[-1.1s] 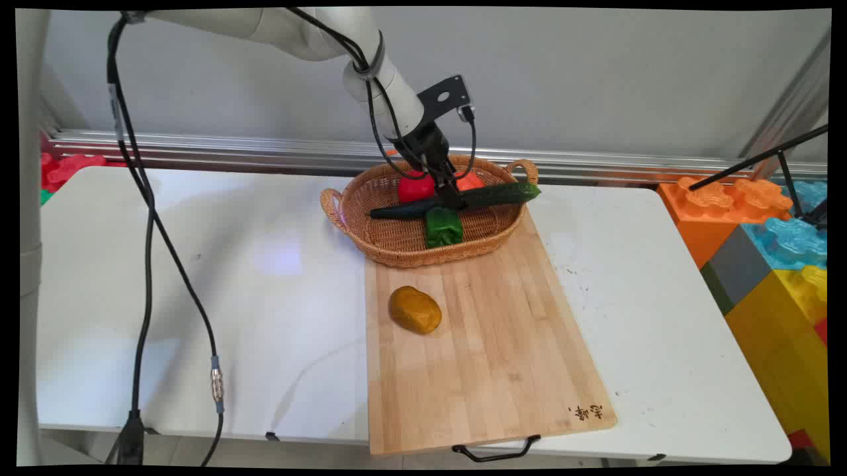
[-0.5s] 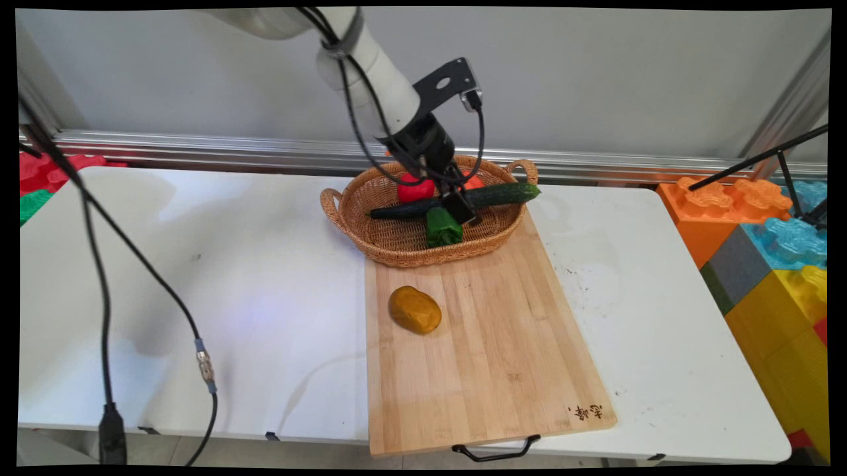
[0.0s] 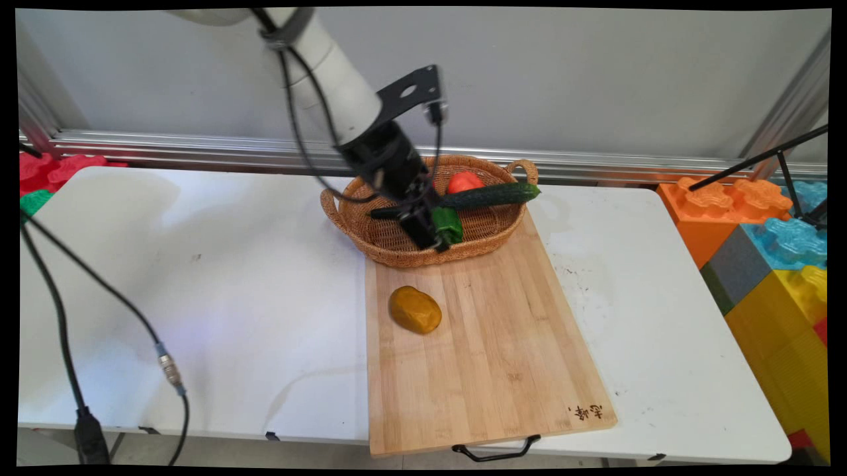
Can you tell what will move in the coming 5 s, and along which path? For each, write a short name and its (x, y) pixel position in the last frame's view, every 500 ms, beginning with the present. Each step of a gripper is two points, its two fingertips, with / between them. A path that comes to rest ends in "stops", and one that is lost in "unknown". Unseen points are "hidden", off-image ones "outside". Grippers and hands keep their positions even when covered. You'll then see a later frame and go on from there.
yellow-brown potato: (414, 309) (414, 309) (414, 309) (414, 309) (414, 309) (414, 309) (417, 305) (455, 265) (454, 186) (412, 205) (394, 227)
black robot gripper: (443, 249)/(443, 202) (401, 289)/(414, 238) (389, 315)/(406, 264) (396, 330)/(415, 278) (401, 333)/(420, 284) (408, 328)/(421, 293) (410, 324)/(422, 290) (450, 283)/(456, 251) (450, 205)/(451, 177) (414, 219)/(411, 194) (402, 238)/(400, 214)

